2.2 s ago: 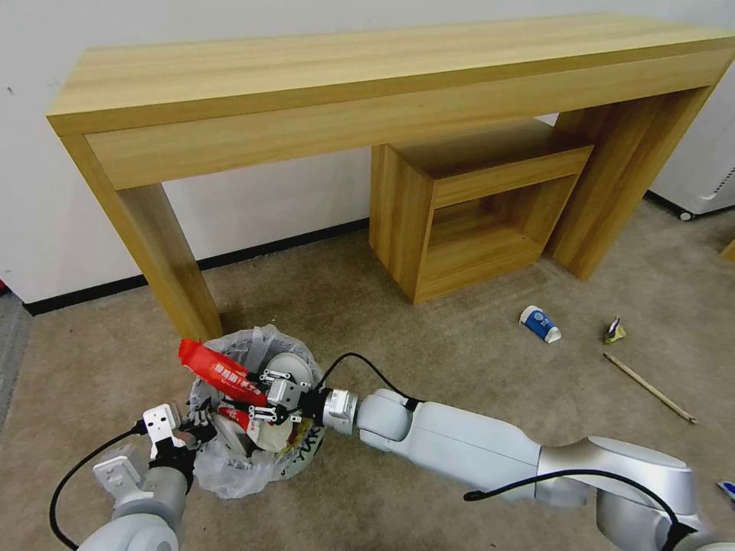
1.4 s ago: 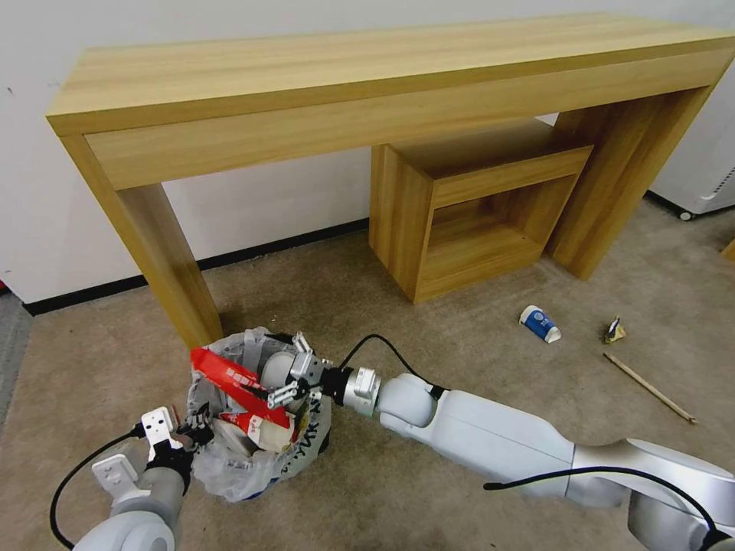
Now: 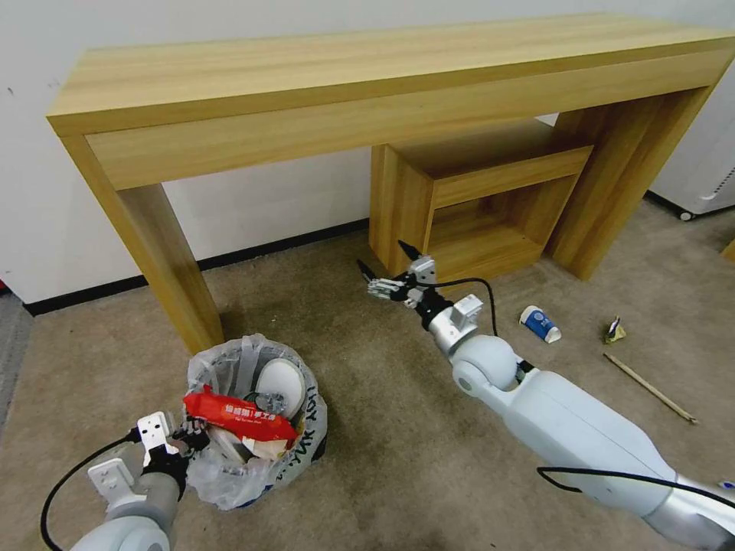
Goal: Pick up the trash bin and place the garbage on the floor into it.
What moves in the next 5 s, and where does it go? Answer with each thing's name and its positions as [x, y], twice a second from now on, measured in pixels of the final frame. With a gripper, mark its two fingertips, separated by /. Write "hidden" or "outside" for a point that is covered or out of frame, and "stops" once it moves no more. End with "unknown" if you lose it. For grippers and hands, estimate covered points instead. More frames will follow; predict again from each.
trash bin with plastic liner: [256, 420] [256, 422] [256, 423] [256, 423] [254, 423] [251, 421] [247, 424] stops
red snack wrapper: [239, 416] [238, 417] [238, 419] [238, 419] [236, 418] [233, 417] [229, 419] stops
blue and white paper cup: [540, 324] hidden hidden [476, 304] [400, 292] [350, 289] [342, 289] [342, 289] [341, 295] [339, 306] [339, 321]
white and blue plastic wrapper: [732, 496] [729, 491] [726, 486] [684, 453] [594, 394] [543, 365] [535, 364] [535, 364] [538, 372] [544, 388] [551, 405]
robot's left gripper: [202, 411]/[203, 410] [202, 409]/[203, 409] [201, 413]/[201, 413] [202, 413]/[202, 413] [199, 412]/[200, 412] [196, 411]/[196, 411] [190, 412]/[190, 412] stops
robot's right gripper: [401, 244]/[361, 263] [453, 251]/[410, 263] [504, 268]/[457, 274] [511, 270]/[464, 274] [502, 271]/[456, 275] [492, 272]/[447, 276] [489, 273]/[444, 278] [489, 279]/[444, 284] stops

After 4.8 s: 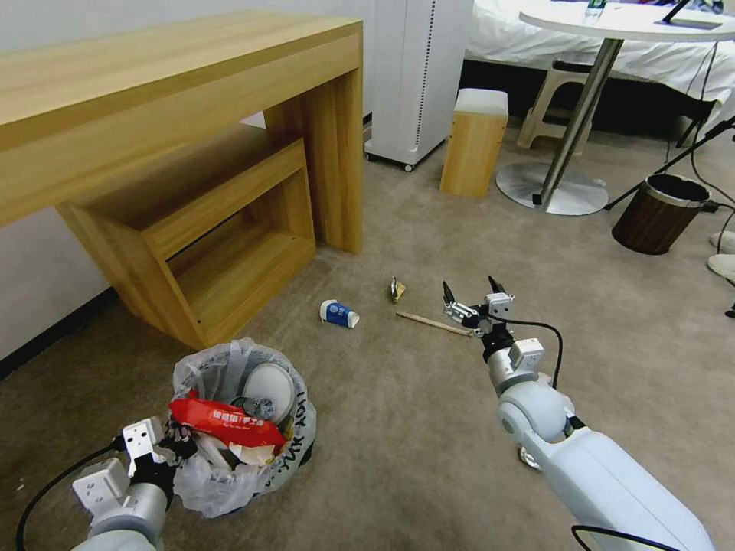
trash bin with plastic liner: [245, 427] [245, 427] [245, 428] [245, 428] [244, 428] [243, 427] [245, 424] [251, 421] [256, 418] stops
red snack wrapper: [226, 422] [227, 422] [227, 424] [227, 424] [227, 424] [226, 423] [226, 420] [233, 417] [238, 414] stops
blue and white paper cup: [339, 313] [339, 332] [339, 349] [336, 362] [335, 365] [336, 372] [336, 382] stops
white and blue plastic wrapper: [549, 398] [555, 416] hidden hidden hidden hidden hidden hidden [582, 491] hidden hidden
robot's left gripper: [188, 417]/[188, 416] [189, 417]/[189, 417] [189, 418]/[190, 418] [189, 418]/[189, 418] [188, 419]/[188, 419] [189, 418]/[189, 418] [189, 417]/[189, 417] [192, 412]/[193, 412] [205, 409]/[206, 409] stops
robot's right gripper: [490, 278]/[445, 284] [489, 279]/[443, 285] [488, 281]/[443, 287] [485, 282]/[441, 289] [478, 280]/[435, 288] [476, 282]/[433, 290] [469, 282]/[426, 291] [424, 316]/[388, 324] [413, 353]/[381, 371] [366, 357]/[342, 383] [366, 366]/[348, 388]

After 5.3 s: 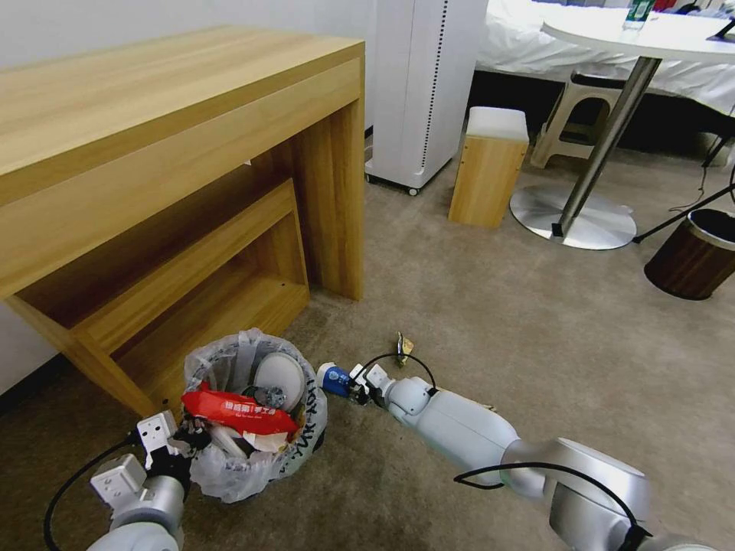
blue and white paper cup: [338, 381] [341, 368] [333, 313] [268, 305] [232, 364] [244, 372] [252, 378] [253, 379] [251, 379] [247, 377] [246, 372]
robot's right gripper: [358, 377]/[347, 390] [352, 380]/[350, 381] [361, 305]/[360, 306] [289, 318]/[288, 321] [257, 368]/[257, 370] [270, 390]/[269, 393] [281, 374]/[277, 386] [293, 356]/[279, 394] [295, 323]/[269, 367] [348, 221]/[309, 247] [474, 165]/[426, 175]

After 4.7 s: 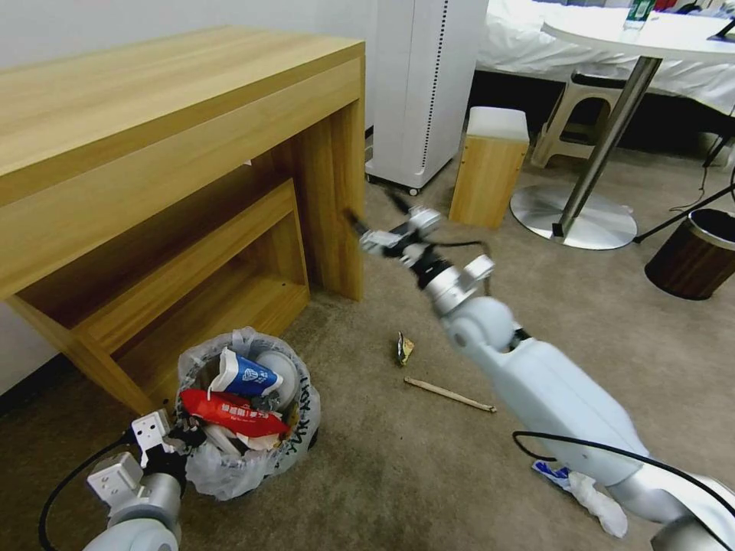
white and blue plastic wrapper: [582, 491] [582, 491] [582, 491] [570, 481] [548, 466] [523, 450] [499, 436] [490, 432] stops
robot's right gripper: [390, 191]/[349, 211] [525, 162]/[474, 171] [570, 191]/[515, 196] [569, 211]/[514, 213] [565, 215]/[512, 218] [558, 217]/[505, 220] [547, 225]/[496, 228] [530, 270]/[488, 269] [513, 312]/[481, 320] [524, 383]/[511, 416] [529, 380]/[514, 411]

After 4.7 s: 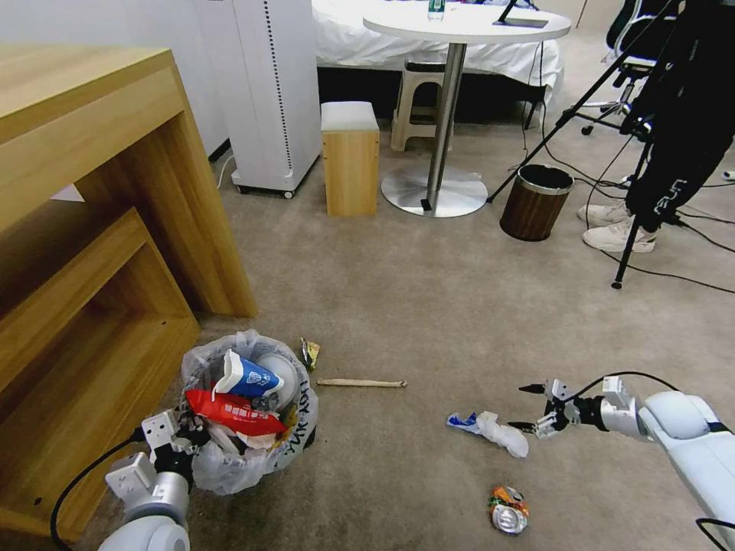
trash bin with plastic liner: [250, 411] [251, 412] [252, 412] [253, 411] [253, 411] [253, 413] [258, 413] [263, 413] stops
red snack wrapper: [235, 413] [237, 414] [238, 414] [238, 413] [238, 413] [238, 414] [242, 414] [247, 413] stops
blue and white paper cup: [248, 378] [249, 378] [249, 379] [250, 378] [250, 378] [249, 380] [254, 379] [260, 378] [264, 378] stops
white and blue plastic wrapper: [490, 432] [490, 432] [490, 432] [490, 430] [485, 426] [454, 350] [381, 345] [307, 340] [262, 362] [223, 391] [231, 408]
robot's left gripper: [197, 405]/[197, 405] [200, 407]/[200, 407] [199, 407]/[200, 407] [200, 405]/[200, 405] [200, 405]/[200, 405] [200, 407]/[200, 406] [204, 406]/[204, 406] [211, 404]/[211, 404] stops
robot's right gripper: [523, 391]/[512, 424] [523, 378]/[507, 407] [496, 396]/[483, 424] [492, 421]/[481, 450] [485, 426]/[480, 437] [449, 359]/[449, 360] [365, 299]/[365, 300] [303, 333]/[303, 335] [276, 364]/[276, 365] [227, 389]/[227, 390] [233, 413]/[233, 414]

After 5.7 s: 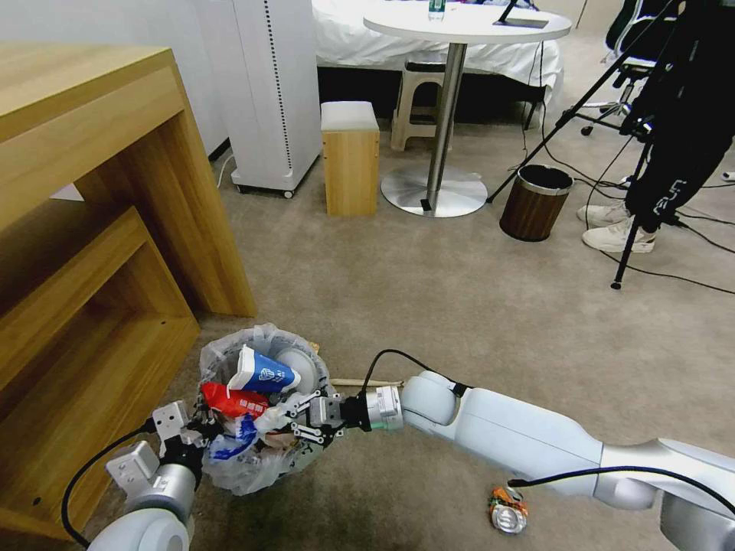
trash bin with plastic liner: [266, 409] [269, 410] [272, 412] [273, 412] [275, 410] [279, 409] [282, 410] [282, 411] [280, 415] [277, 421] [274, 428]
red snack wrapper: [249, 406] [253, 409] [256, 411] [258, 412] [258, 409] [260, 407] [262, 407] [262, 409] [259, 413] [255, 418] [250, 424]
white and blue plastic wrapper: [258, 426] [263, 417] [268, 408] [272, 395] [273, 408] [275, 425] [280, 431] [282, 435] [281, 435] [278, 443] [276, 451]
robot's left gripper: [216, 399]/[216, 399] [217, 401]/[217, 401] [220, 401]/[220, 401] [220, 401]/[220, 401] [227, 399]/[227, 399] [231, 398]/[231, 398] [231, 399]/[231, 399] [230, 399]/[230, 399] [224, 401]/[224, 401] [216, 403]/[216, 403] [220, 411]/[220, 411]
robot's right gripper: [266, 427]/[266, 428] [280, 417]/[280, 419] [283, 397]/[282, 423] [287, 383]/[284, 439] [281, 385]/[283, 443] [274, 376]/[276, 436] [256, 364]/[251, 428] [259, 365]/[251, 429] [278, 297]/[252, 353] [396, 187]/[352, 210] [508, 173]/[460, 182]

